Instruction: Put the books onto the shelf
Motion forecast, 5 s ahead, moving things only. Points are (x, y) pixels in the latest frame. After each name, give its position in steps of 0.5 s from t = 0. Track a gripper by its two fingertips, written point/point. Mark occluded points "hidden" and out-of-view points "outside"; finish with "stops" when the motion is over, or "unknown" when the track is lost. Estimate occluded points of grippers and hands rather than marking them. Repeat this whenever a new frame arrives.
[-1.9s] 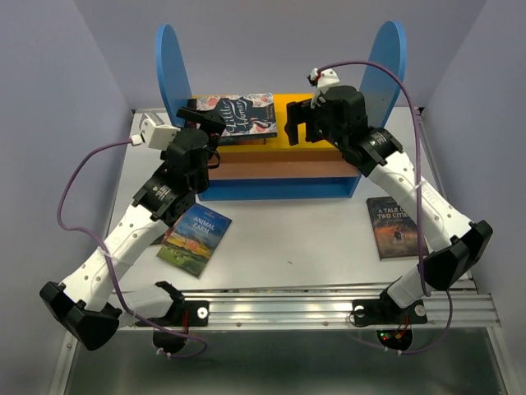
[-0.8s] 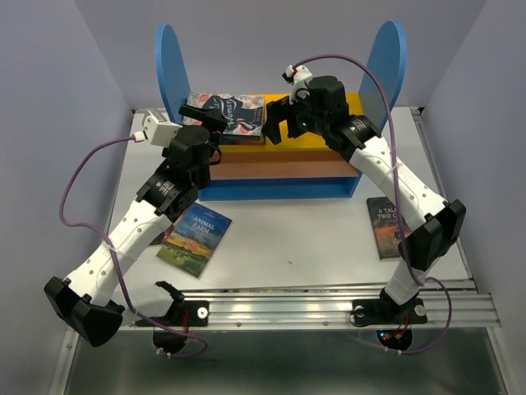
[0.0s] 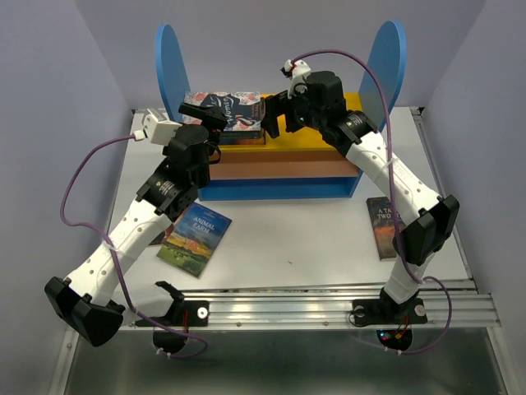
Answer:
Animal Farm blue book: (195, 239) (195, 239) (195, 239) (195, 239) (195, 240) (194, 240) (193, 240) (191, 241) (191, 242) (207, 238) (246, 221)
robot's left gripper: (203, 134)/(217, 108) (206, 156)/(226, 136) (195, 233)/(217, 216) (169, 234)/(183, 210) (168, 233)/(181, 210) (168, 234)/(182, 212) (169, 233)/(182, 211) (169, 231)/(183, 209) (170, 230)/(184, 208) (177, 231)/(192, 210) (204, 229)/(218, 214)
robot's right gripper: (260, 124)/(284, 111) (293, 127)/(323, 123) (298, 188)/(325, 186) (248, 241)/(269, 232) (221, 232)/(242, 224) (211, 229)/(232, 222) (202, 230)/(221, 224) (199, 229)/(211, 226) (205, 230)/(210, 229) (214, 230)/(214, 230) (252, 208)/(252, 208)

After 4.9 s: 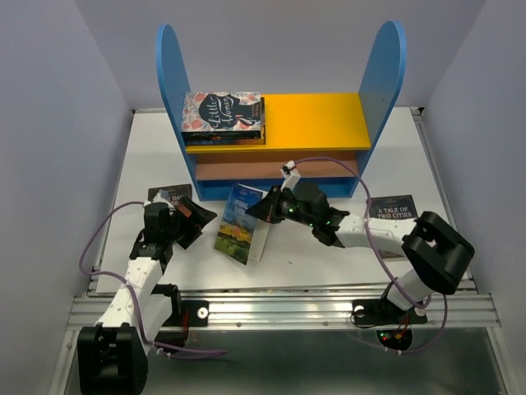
Animal Farm blue book: (242, 224) (261, 209) (261, 211) (261, 204) (263, 183) (259, 136) (251, 91) (234, 108) (228, 115) stops
robot's left gripper: (200, 231)/(215, 214) (225, 211)/(236, 207) (243, 209)/(252, 213) (250, 208)/(250, 209) (247, 206)/(248, 207) (244, 180)/(245, 181) (243, 104)/(245, 102) (237, 119)/(238, 117) (229, 125)/(229, 122) (225, 134)/(231, 106) (230, 143)/(241, 117)
robot's right gripper: (246, 212)/(246, 212) (271, 197)/(271, 197) (273, 196)/(273, 196) (271, 189)/(271, 189) (277, 175)/(296, 174) (323, 156)/(350, 162) (323, 160)/(351, 166) (319, 163)/(347, 167) (311, 165)/(339, 169) (301, 160)/(328, 162) (281, 138)/(311, 133)

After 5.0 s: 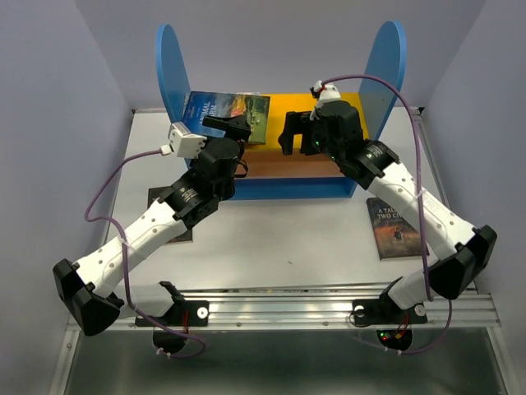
robot's left gripper: (230, 143)/(241, 117) (237, 140)/(254, 117) (239, 136)/(257, 115) (239, 137)/(259, 120) (215, 147)/(235, 130) (211, 148)/(231, 130) (209, 140)/(230, 123) (212, 135)/(233, 118) (212, 134)/(232, 117) (214, 133)/(234, 116) (216, 132)/(236, 115)
robot's right gripper: (281, 138)/(311, 133) (269, 124)/(297, 116) (264, 118)/(293, 109) (264, 117)/(293, 108) (264, 117)/(293, 109) (264, 117)/(292, 108) (286, 117)/(318, 111) (293, 115)/(326, 110) (290, 116)/(322, 110) (268, 113)/(298, 103) (265, 107)/(294, 95)

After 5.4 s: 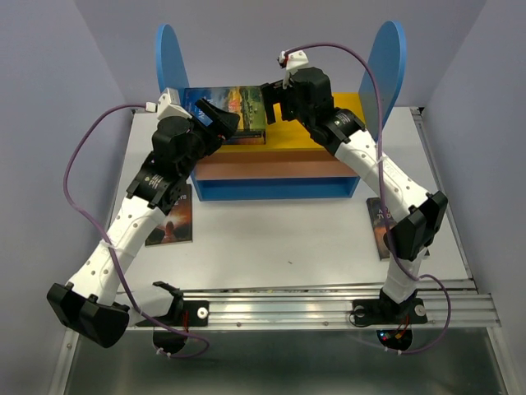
robot's left gripper: (216, 132)/(237, 115) (216, 132)/(236, 116) (196, 151)/(216, 136) (170, 210)/(188, 187) (136, 226)/(145, 200) (139, 230)/(149, 207) (149, 228)/(158, 209) (156, 231)/(162, 218) (156, 232)/(162, 218) (157, 231)/(160, 223) (152, 234)/(155, 228)
robot's right gripper: (264, 106)/(294, 94) (264, 104)/(293, 92) (283, 98)/(315, 92) (301, 148)/(332, 144) (241, 216)/(265, 205) (208, 221)/(231, 209) (188, 226)/(210, 217) (183, 227)/(204, 218) (187, 226)/(209, 218) (182, 231)/(203, 222) (178, 226)/(193, 218)

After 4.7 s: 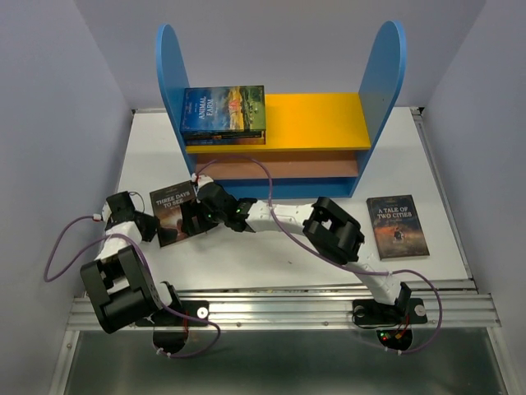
Three Days to See dark book: (177, 214) (171, 214) (169, 214) (170, 212) (189, 216) (225, 197) (225, 198) (225, 198) (231, 187) (234, 153) (238, 119)
robot's left gripper: (155, 231)/(158, 225) (152, 235)/(155, 228) (150, 234)/(153, 228) (151, 233)/(154, 226) (154, 228)/(164, 204) (174, 218)/(186, 201) (188, 210)/(199, 200) (213, 208)/(222, 200) (220, 195)/(221, 195) (219, 168)/(220, 167) (249, 84)/(250, 83)
robot's right gripper: (182, 230)/(201, 221) (179, 225)/(192, 218) (181, 223)/(190, 219) (184, 219)/(184, 219) (205, 228)/(205, 228) (242, 213)/(242, 213) (246, 214)/(246, 214) (241, 213)/(241, 213) (249, 204)/(251, 203) (293, 185)/(320, 184) (304, 186)/(333, 187)

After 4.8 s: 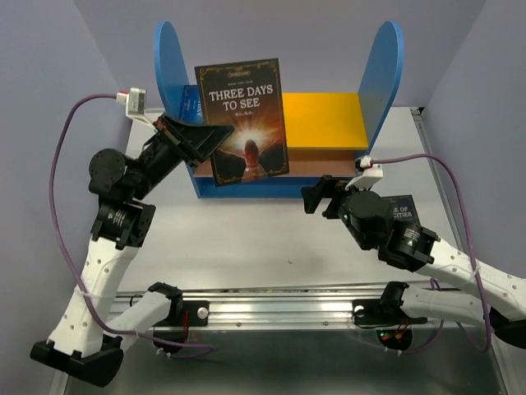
Three Days to See dark book: (243, 122) (231, 115) (221, 111) (222, 112) (223, 113) (223, 112) (222, 109) stops
robot's left gripper: (232, 121)/(233, 122) (235, 92)/(236, 90) (217, 118)/(219, 108) (217, 131)/(223, 102) (230, 136)/(242, 110) (244, 135)/(261, 113) (247, 135)/(269, 118) (228, 134)/(253, 130) (238, 134)/(262, 144) (237, 140)/(259, 155) (230, 134)/(250, 147)
robot's right gripper: (303, 186)/(332, 187) (303, 187)/(332, 187) (298, 179)/(329, 178) (286, 133)/(318, 133) (271, 117)/(301, 113) (265, 103)/(296, 98) (269, 97)/(301, 93) (291, 103)/(324, 99) (302, 104)/(337, 100) (306, 100)/(341, 96) (306, 100)/(341, 96)

